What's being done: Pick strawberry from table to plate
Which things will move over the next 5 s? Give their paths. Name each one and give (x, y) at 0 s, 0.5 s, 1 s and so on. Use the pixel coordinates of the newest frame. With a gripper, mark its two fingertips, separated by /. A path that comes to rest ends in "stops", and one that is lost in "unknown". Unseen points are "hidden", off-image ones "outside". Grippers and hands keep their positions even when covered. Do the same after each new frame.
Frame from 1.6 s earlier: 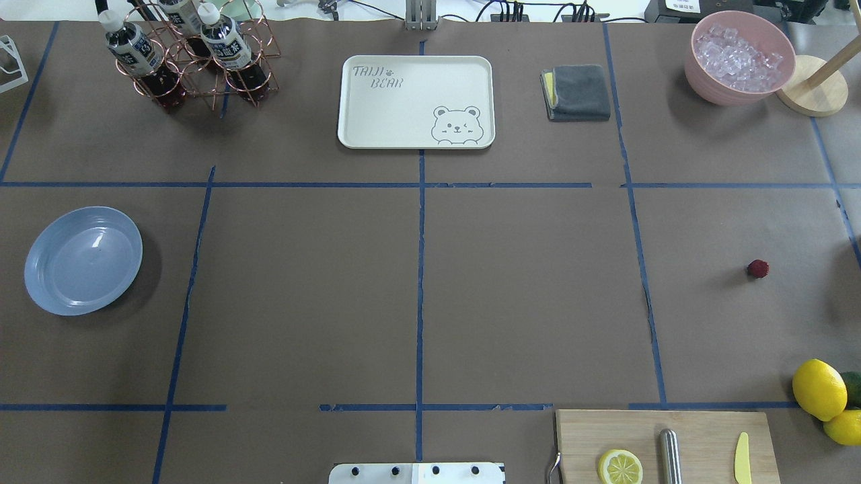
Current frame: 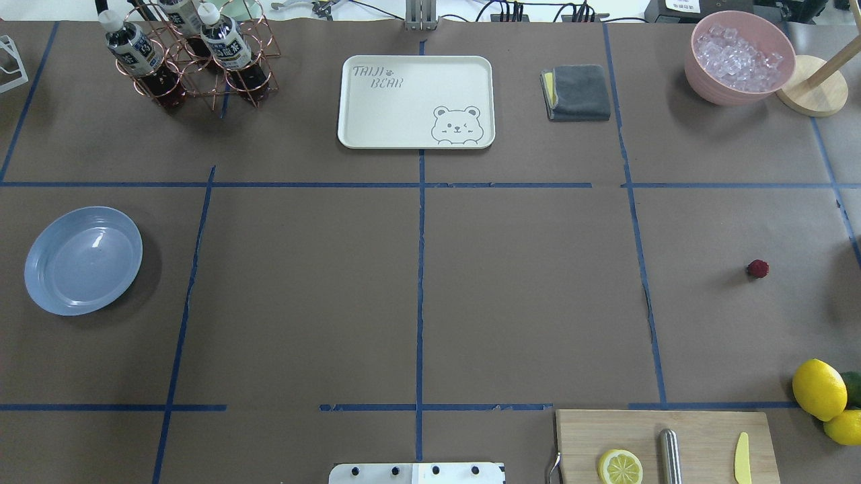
blue plate: (83, 261) (83, 261) (83, 261) (83, 261) (83, 261) (83, 261) (83, 261) (83, 261) (83, 261) (125, 257) (202, 250)
robot's left gripper: outside outside outside outside/(15, 267) (1, 257)/(36, 265) (13, 254)/(42, 260) (20, 251)/(47, 256) (26, 247)/(52, 252) (31, 247)/(52, 251) (43, 247)/(46, 248) (86, 225)/(89, 225)

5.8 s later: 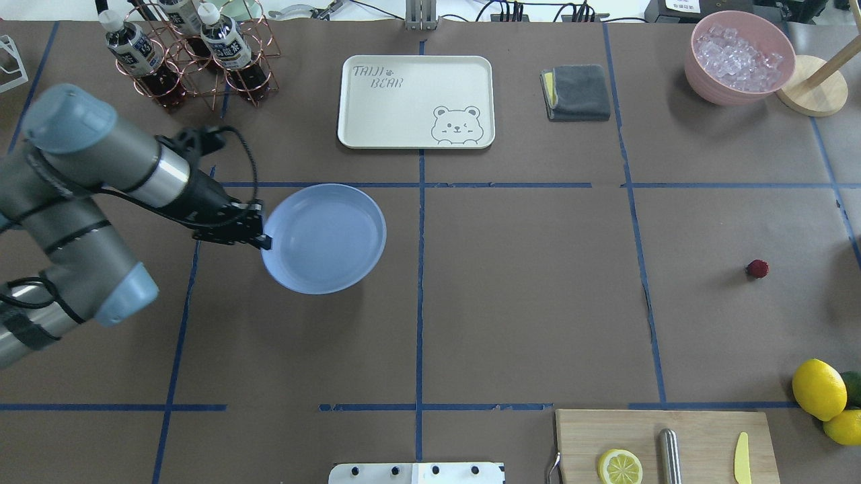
blue plate: (323, 238) (425, 285) (426, 290) (422, 286) stops
robot's left gripper: (321, 266)/(323, 266) (374, 297)/(376, 296) (371, 299)/(373, 298) (367, 295)/(369, 294) (359, 293)/(368, 291) (344, 292)/(377, 284) (342, 282)/(375, 273) (305, 254)/(338, 245) (275, 246)/(308, 238) stops
robot's right gripper: outside outside outside outside outside outside (798, 252)/(847, 246) (754, 270)/(802, 266) (741, 280)/(786, 276) (729, 273)/(770, 269) (741, 273)/(758, 271)

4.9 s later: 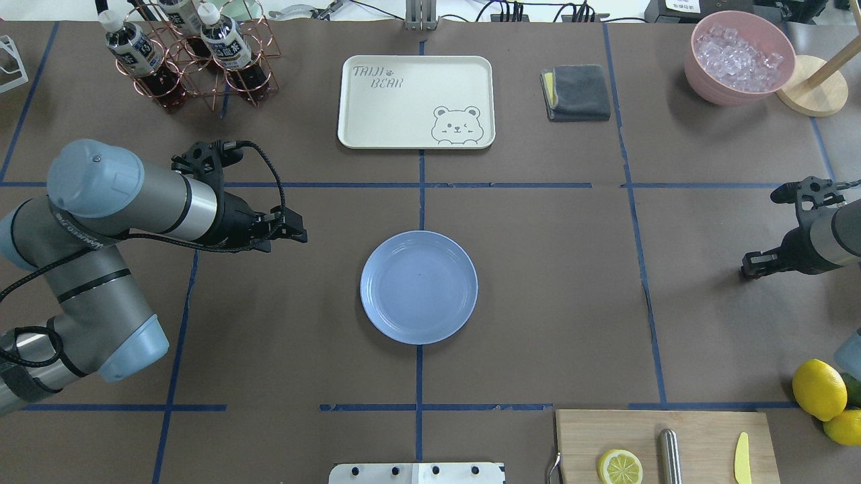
red strawberry: hidden hidden hidden (496, 275) (428, 286) hidden hidden hidden hidden (421, 290) (421, 290)
robot's left gripper: (271, 245)/(305, 237) (271, 245)/(305, 236) (249, 246)/(284, 240) (174, 237)/(209, 238) (71, 221)/(108, 228) (48, 212)/(87, 221) (47, 212)/(87, 220) (47, 212)/(87, 220) (48, 212)/(87, 220) (41, 215)/(81, 225) outside/(7, 222)
robot's right gripper: (738, 273)/(760, 271) (726, 264)/(743, 262) (599, 257)/(615, 258) (461, 282)/(479, 286) (411, 289)/(428, 294) (409, 291)/(425, 296) (408, 291)/(425, 296) (411, 291)/(428, 296) (403, 288)/(436, 297) (416, 260)/(466, 276) (559, 217)/(615, 228)

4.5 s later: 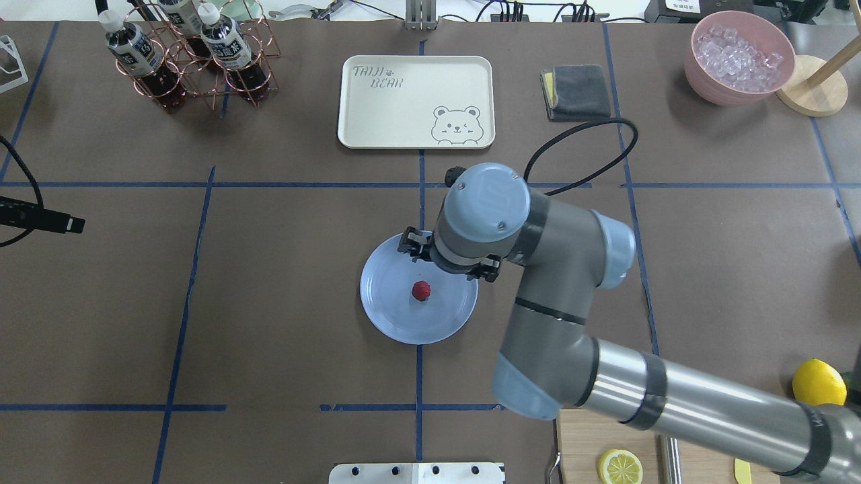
robot's left gripper: (41, 216)/(80, 226) outside/(4, 221) outside outside outside outside outside outside outside outside outside
robot's right gripper: (419, 258)/(469, 274) (565, 216)/(621, 227) (780, 209)/(837, 202) outside outside outside outside outside stops

